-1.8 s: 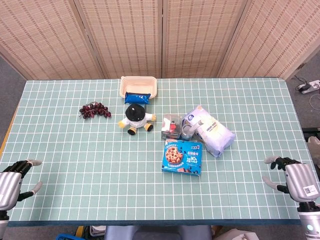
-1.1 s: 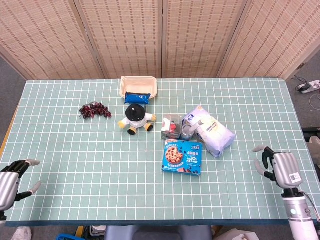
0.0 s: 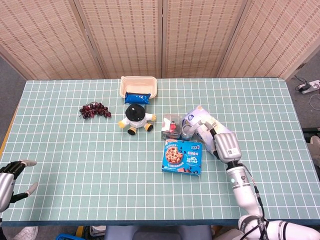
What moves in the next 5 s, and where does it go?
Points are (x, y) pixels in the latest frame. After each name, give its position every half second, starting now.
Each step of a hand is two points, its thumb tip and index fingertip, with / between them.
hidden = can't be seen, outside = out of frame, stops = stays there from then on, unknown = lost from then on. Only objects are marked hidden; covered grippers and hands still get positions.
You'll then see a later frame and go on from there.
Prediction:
clear test tube with stopper: (194, 128) (192, 127) (189, 131) (190, 132) (190, 132) (190, 132) (190, 132) (191, 131) (192, 130) (194, 131) (190, 137)
right robot hand: (212, 141)/(205, 122) (203, 142)/(197, 125) (199, 142)/(190, 123) (198, 143)/(194, 119) (196, 140)/(195, 121) (191, 139)/(191, 123) (189, 135)/(188, 127) (188, 133)/(186, 129) (189, 132)/(187, 128) (191, 134)/(189, 130) (189, 141)/(186, 134)

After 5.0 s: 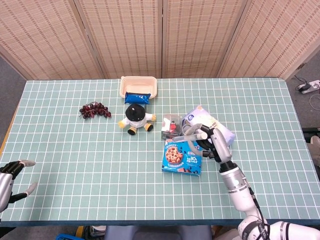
clear test tube with stopper: (190, 137) (185, 144) (182, 150) (188, 149) (190, 149) (190, 148) (191, 149) (191, 151) (193, 150) (198, 137) (200, 129)
right robot hand: (189, 141)/(186, 134) (184, 148)/(181, 142) (181, 153)/(178, 148) (186, 151)/(183, 146) (189, 151)/(185, 146) (190, 151)/(186, 146) (189, 152)/(186, 147) (190, 154)/(186, 149) (190, 152)/(186, 149) (196, 140)/(193, 135) (198, 132)/(195, 127)

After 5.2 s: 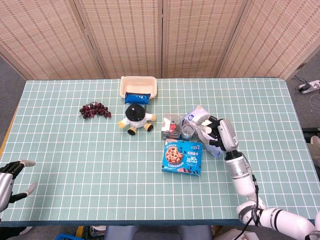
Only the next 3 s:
clear test tube with stopper: (201, 127) (197, 129) (197, 129) (200, 129) (195, 130) (191, 130) (191, 130)
right robot hand: (198, 130)/(195, 125) (195, 132)/(193, 127) (195, 132)/(193, 127) (198, 132)/(195, 127) (198, 135)/(198, 121) (208, 142)/(212, 114) (224, 149)/(229, 115)

